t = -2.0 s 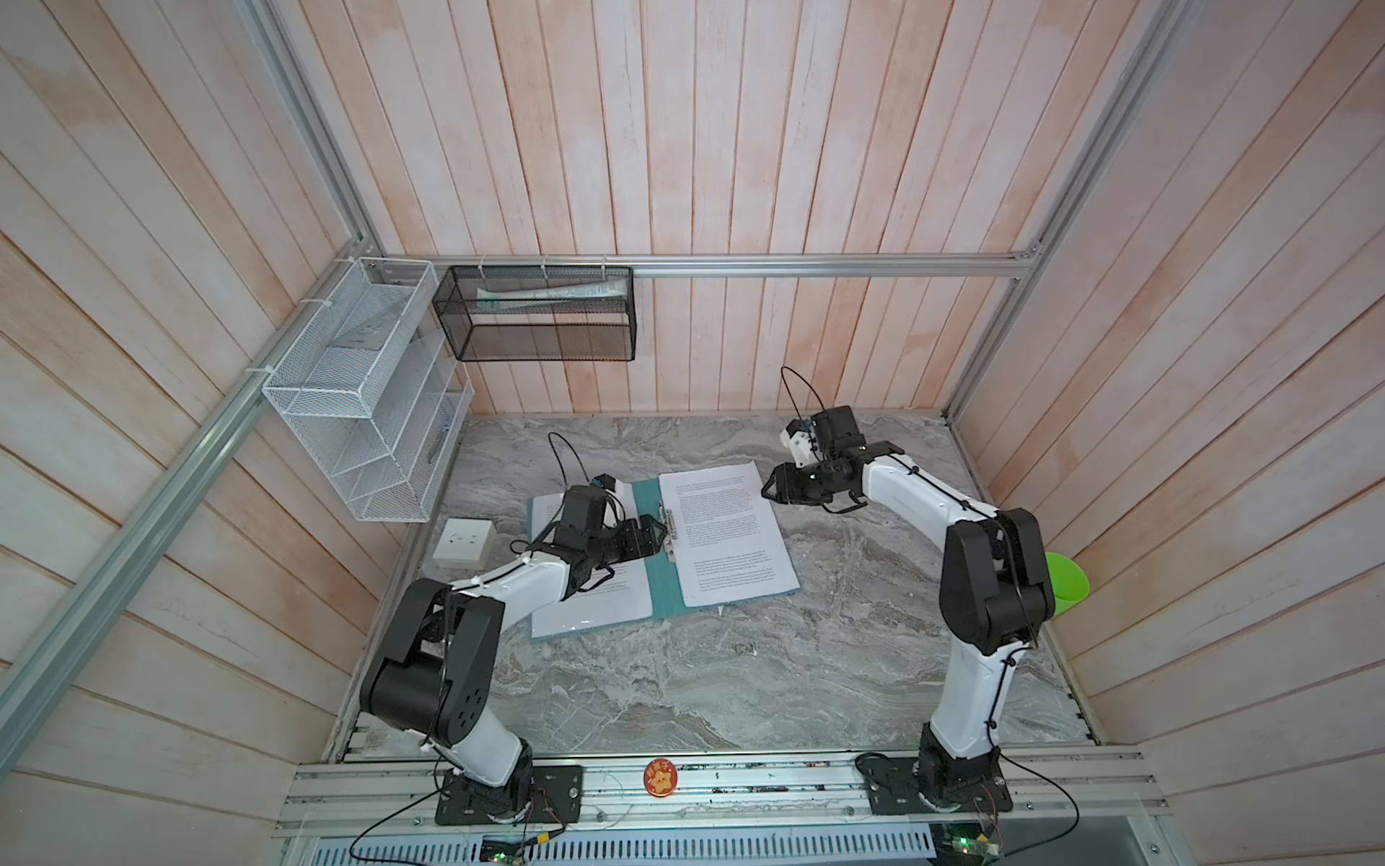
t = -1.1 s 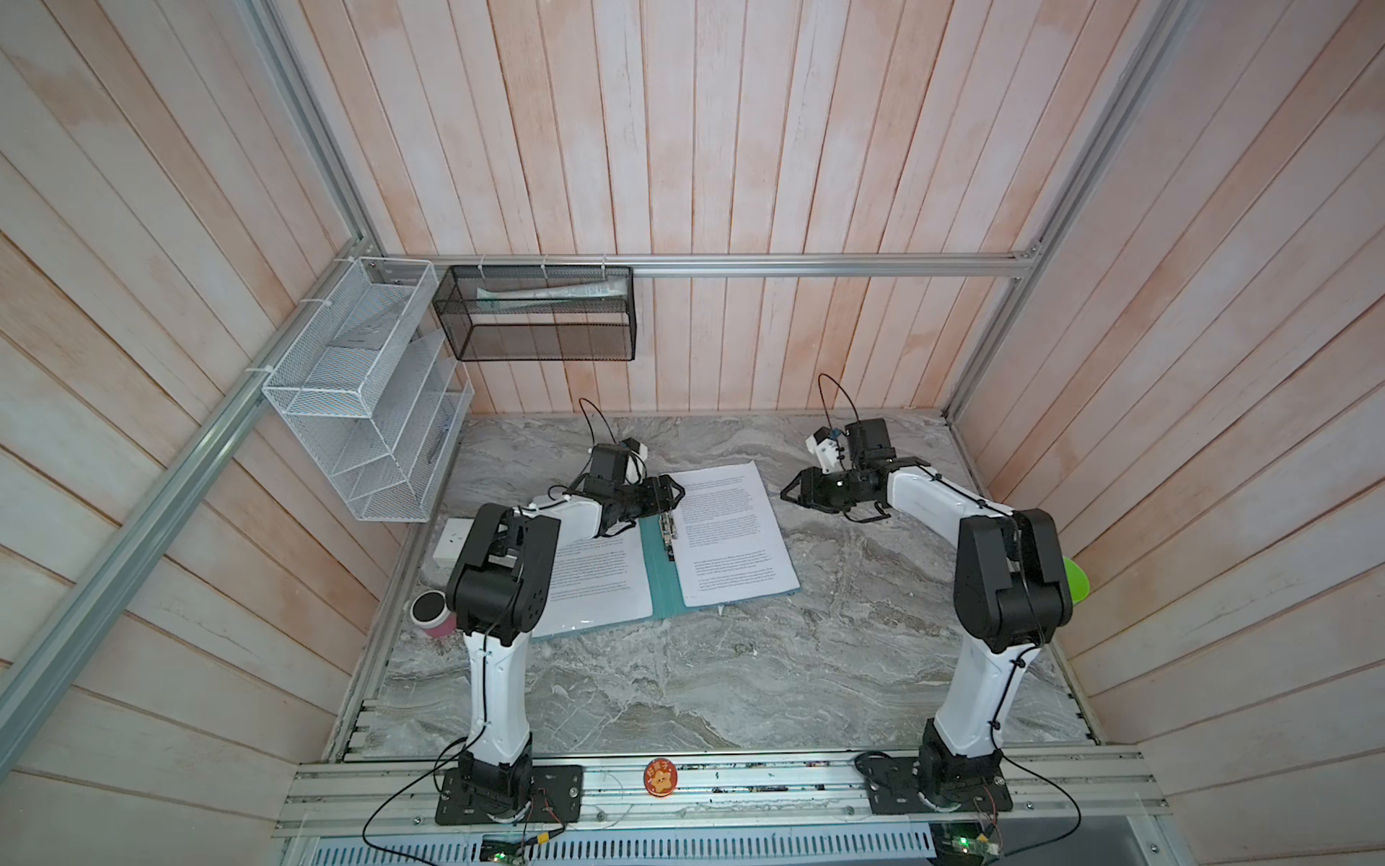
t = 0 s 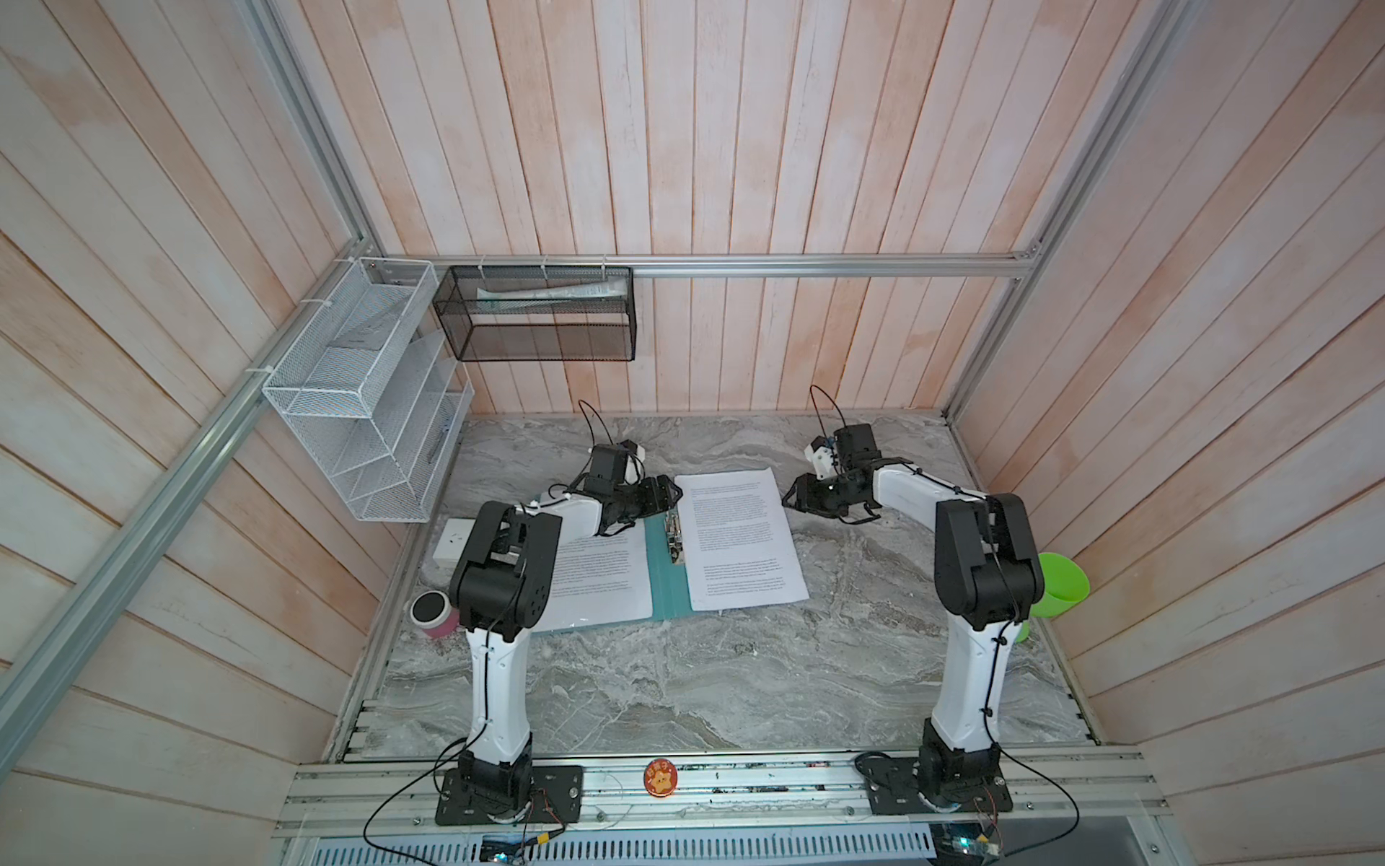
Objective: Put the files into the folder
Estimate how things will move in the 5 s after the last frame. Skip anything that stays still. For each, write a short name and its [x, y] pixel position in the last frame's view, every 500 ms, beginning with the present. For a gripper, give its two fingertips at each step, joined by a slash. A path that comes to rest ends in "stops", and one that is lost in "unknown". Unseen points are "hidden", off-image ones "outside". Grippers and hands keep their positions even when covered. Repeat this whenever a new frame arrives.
robot's right gripper: [783, 502]/[801, 506] [761, 508]/[778, 511] [754, 507]/[771, 510] [768, 526]/[788, 530] [763, 529]/[782, 533] [759, 529]/[778, 532] [773, 518]/[794, 521] [752, 595]/[752, 595] [735, 640]/[736, 639] [718, 621]/[718, 621] [716, 616]/[717, 616]

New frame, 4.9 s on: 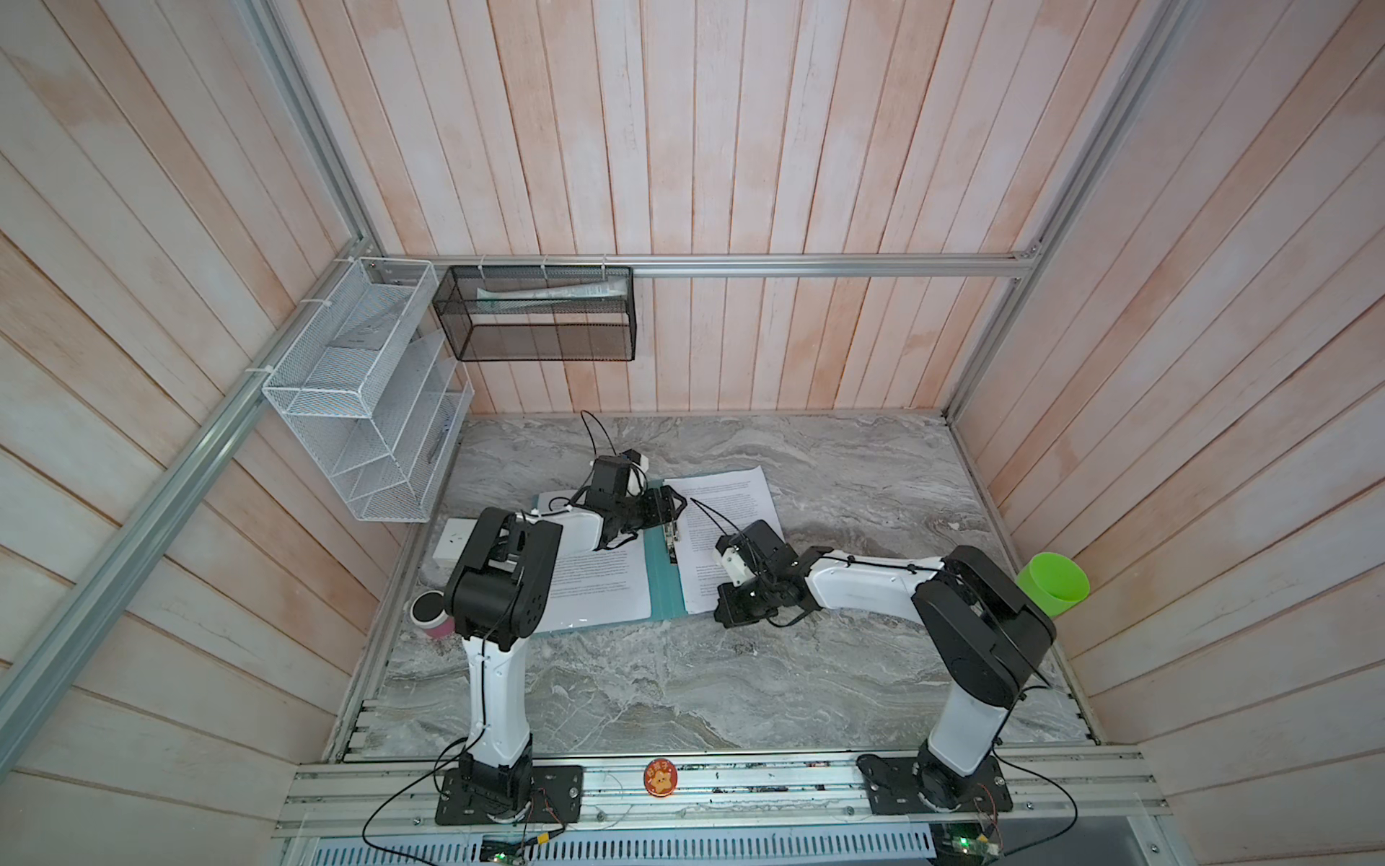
robot's left gripper: [657, 511]/[686, 502] [657, 511]/[686, 502] [658, 506]/[687, 498] [666, 505]/[689, 498] [670, 506]/[690, 498] [672, 508]/[693, 501] [656, 487]/[689, 482] [618, 530]/[658, 526] [609, 567]/[636, 558] stops
robot's right gripper: [716, 616]/[717, 616] [715, 613]/[715, 613] [716, 599]/[716, 599] [723, 593]/[723, 593] [726, 590]/[726, 590] [739, 575]/[739, 575] [724, 516]/[759, 518] [718, 492]/[747, 497] [704, 529]/[713, 534] [680, 533]/[682, 536] [671, 539]/[675, 542]

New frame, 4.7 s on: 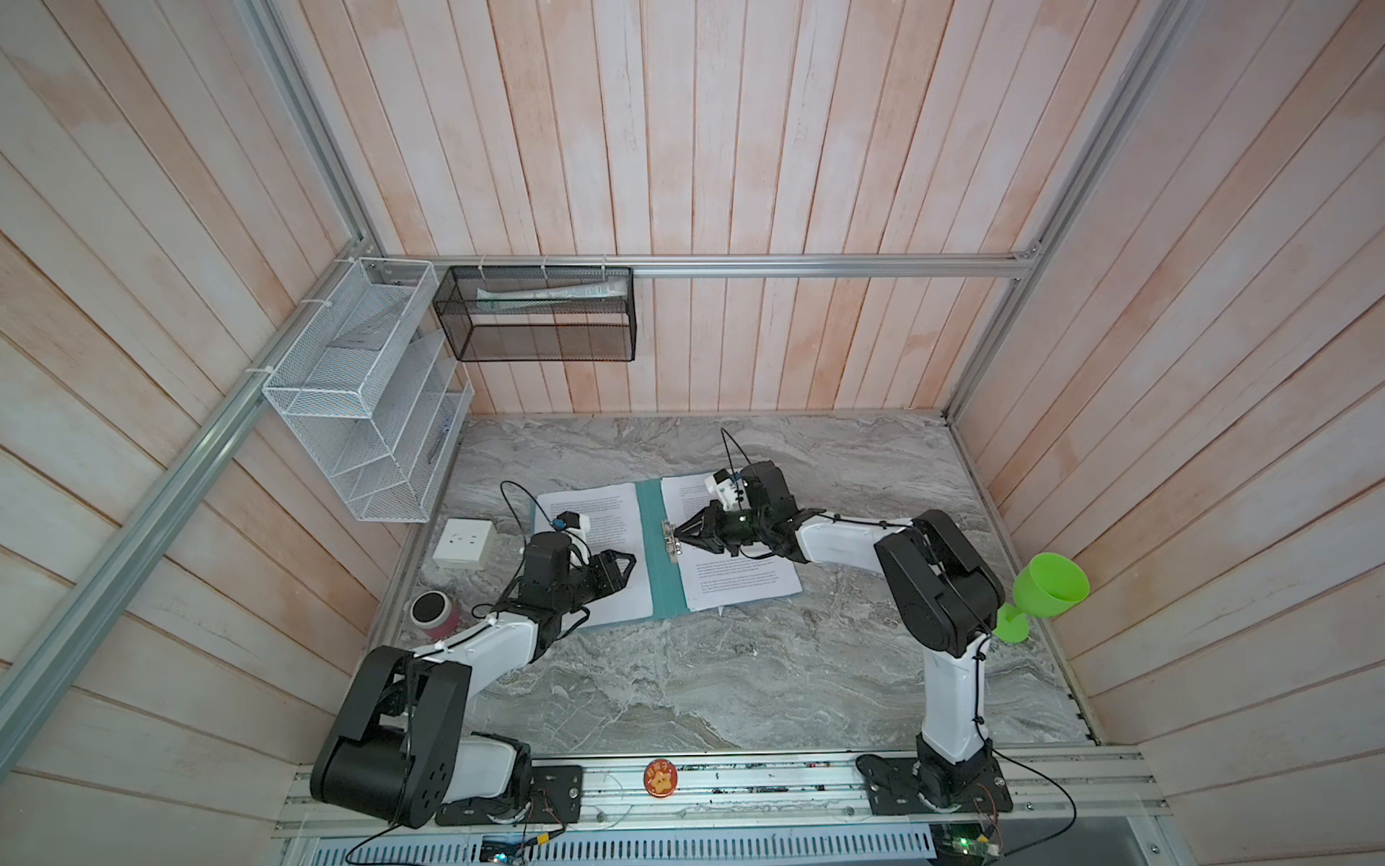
robot's right gripper: [675, 533]/[678, 536] [668, 536]/[672, 540] [664, 532]/[667, 537] [663, 535]/[666, 538] [665, 539]/[665, 539] [670, 550]/[670, 550] [681, 556]/[681, 556] [689, 553]/[689, 553] [684, 553]/[684, 553] [682, 553]/[682, 553] [697, 560]/[705, 563]

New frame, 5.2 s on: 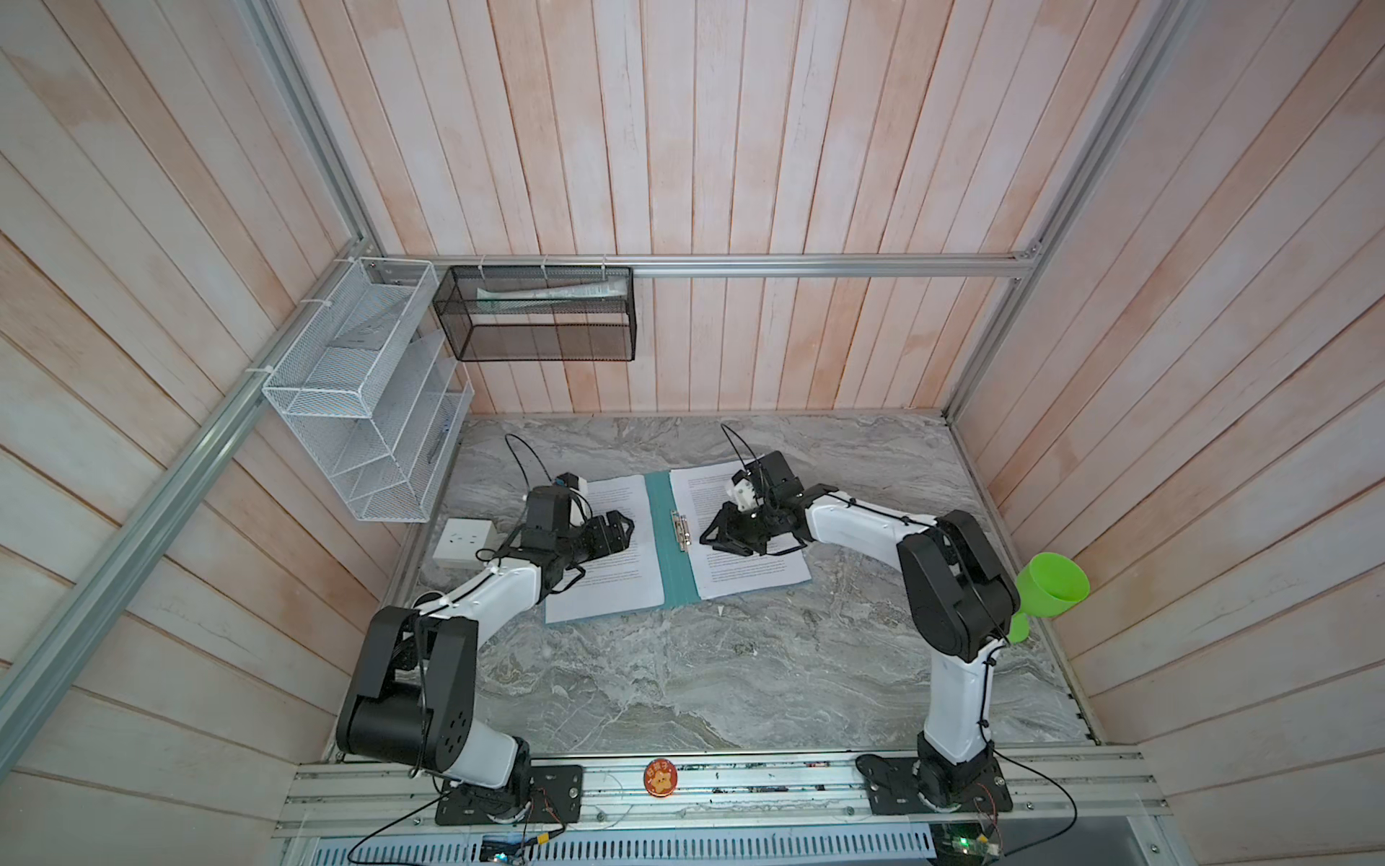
teal folder with papers: [673, 537] [673, 537] [673, 537] [707, 536] [736, 535] [735, 535] [733, 534] [730, 531] [727, 529] [729, 530] [745, 539]
robot's left gripper: [594, 536]/[631, 524] [546, 526]/[587, 509] [536, 545]/[578, 528] [594, 527]/[629, 516] [594, 548]/[629, 533] [595, 550]/[630, 535] [602, 551]/[634, 537] [604, 552]/[625, 539] [616, 533]/[634, 521] [641, 486]/[662, 477] [689, 467]/[712, 460]
robot's right gripper: [701, 540]/[711, 545] [728, 512]/[737, 514] [731, 514]/[740, 516] [724, 505]/[733, 507] [733, 519]/[745, 519] [736, 524]/[743, 523] [732, 526]/[736, 525] [730, 524]/[733, 523] [720, 525]/[723, 525] [706, 535]/[709, 536] [689, 545]/[693, 547]

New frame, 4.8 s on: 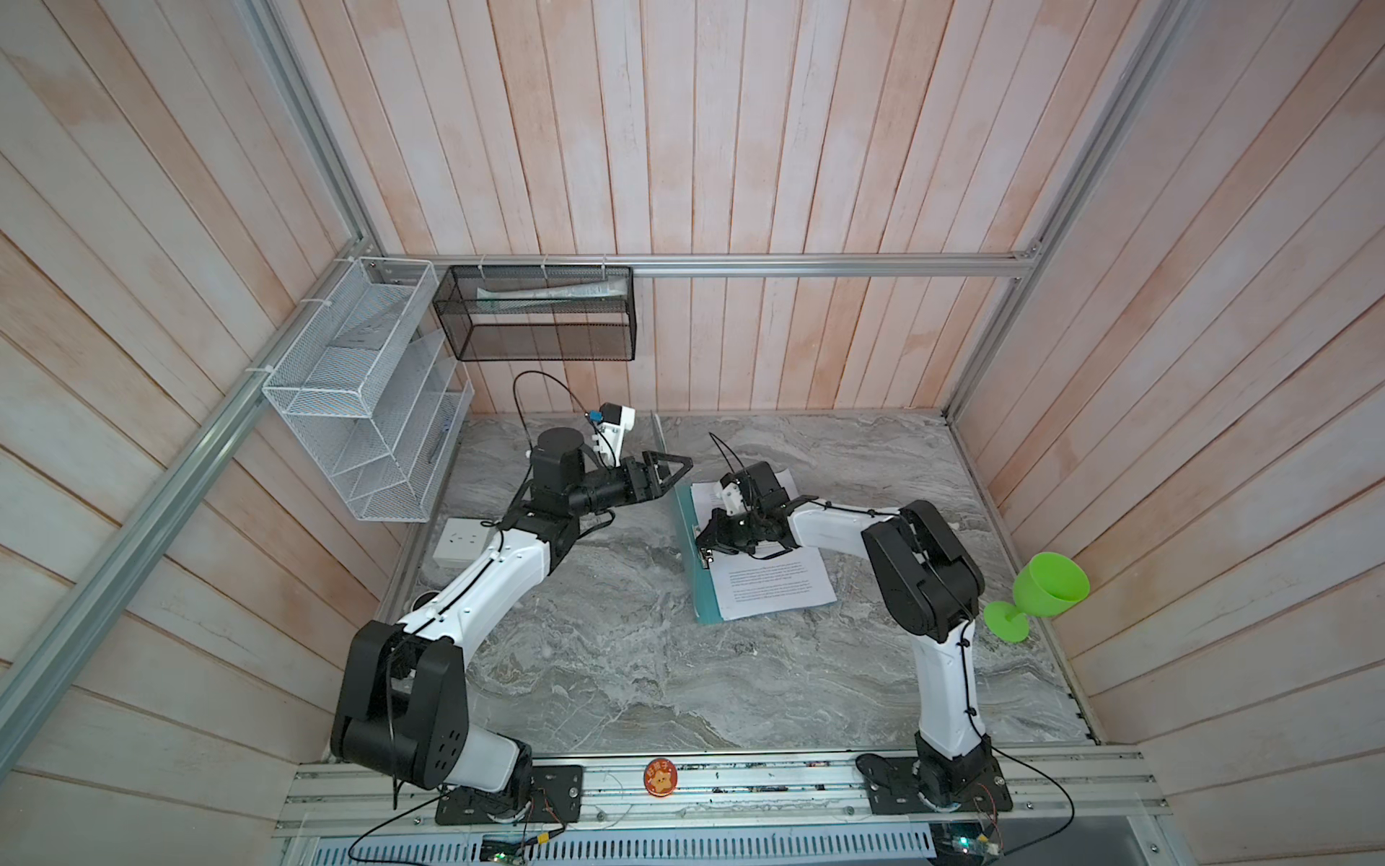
teal folder with papers: [740, 535] [751, 543] [763, 541] [766, 541] [768, 541] [772, 546] [773, 551] [750, 550] [737, 550] stops
robot's left gripper: [669, 469]/[691, 463] [693, 470]/[716, 462] [708, 469]/[731, 461] [714, 471]/[736, 464] [732, 480]/[754, 475] [756, 518]/[784, 518] [734, 528]/[763, 525] [703, 555]/[734, 550] [677, 543]/[712, 540] [554, 525]/[611, 527] [491, 543]/[544, 533]
robot's right gripper: [696, 542]/[699, 543] [703, 542]/[711, 547] [718, 520]/[727, 526] [738, 530]/[751, 534] [844, 541]/[859, 552] [874, 538]/[890, 551] [857, 553]/[872, 567] [803, 529]/[818, 539] [790, 527]/[807, 535] [823, 514]/[868, 517] [858, 513]/[911, 517]

